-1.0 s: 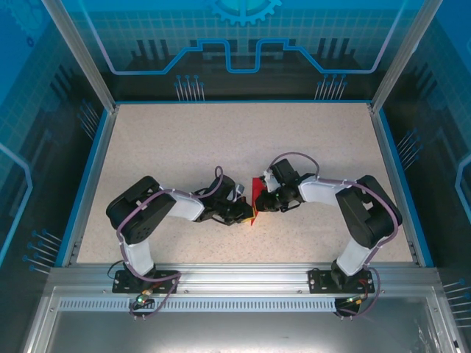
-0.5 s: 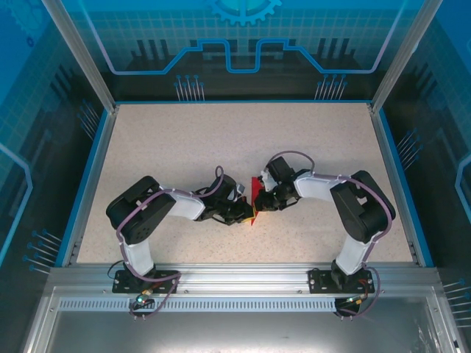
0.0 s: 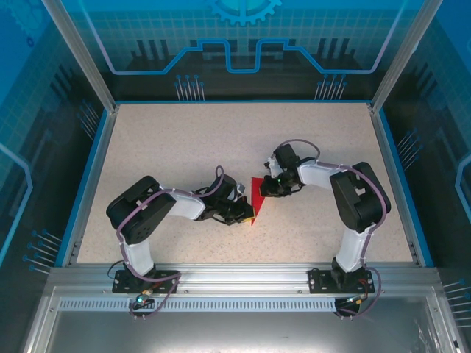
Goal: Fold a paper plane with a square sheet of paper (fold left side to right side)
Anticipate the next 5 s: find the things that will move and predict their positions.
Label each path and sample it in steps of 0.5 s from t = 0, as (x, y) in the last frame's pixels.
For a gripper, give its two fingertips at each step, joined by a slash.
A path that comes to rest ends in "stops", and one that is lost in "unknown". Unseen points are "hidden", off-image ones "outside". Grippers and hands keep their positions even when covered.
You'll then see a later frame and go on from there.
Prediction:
red paper plane: (259, 194) (259, 194) (259, 194) (253, 192) (241, 189) (244, 194) (248, 198) (252, 203) (252, 204) (251, 174) (252, 155)
robot's left gripper: (254, 213)/(254, 213) (254, 213)/(254, 213) (243, 200)/(253, 197) (217, 200)/(231, 196) (208, 197)/(223, 193) (196, 197)/(213, 192) (196, 198)/(213, 193) (193, 199)/(215, 193) (192, 200)/(215, 194) stops
robot's right gripper: (262, 193)/(264, 193) (270, 174)/(272, 175) (267, 166)/(280, 167) (256, 198)/(266, 198) (251, 190)/(251, 190) (259, 206)/(259, 206) (261, 197)/(270, 197) (251, 210)/(263, 209) (250, 213)/(258, 212) (250, 185)/(251, 185) (252, 155)/(254, 155)

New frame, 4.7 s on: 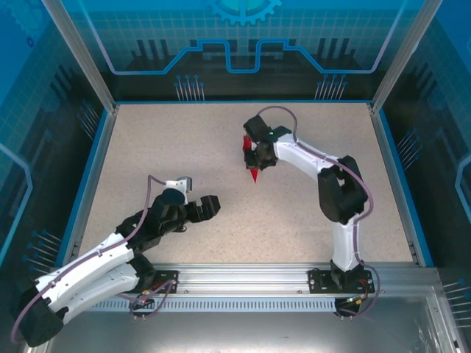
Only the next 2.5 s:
robot's left gripper: (192, 199)/(214, 195) (190, 201)/(212, 197) (190, 201)/(211, 197) (179, 201)/(200, 193) (145, 177)/(171, 167) (143, 179)/(170, 176)
robot's right gripper: (252, 164)/(253, 164) (252, 160)/(254, 160) (251, 162)/(255, 162) (251, 156)/(263, 155) (301, 158)/(330, 159) (319, 175)/(345, 178)

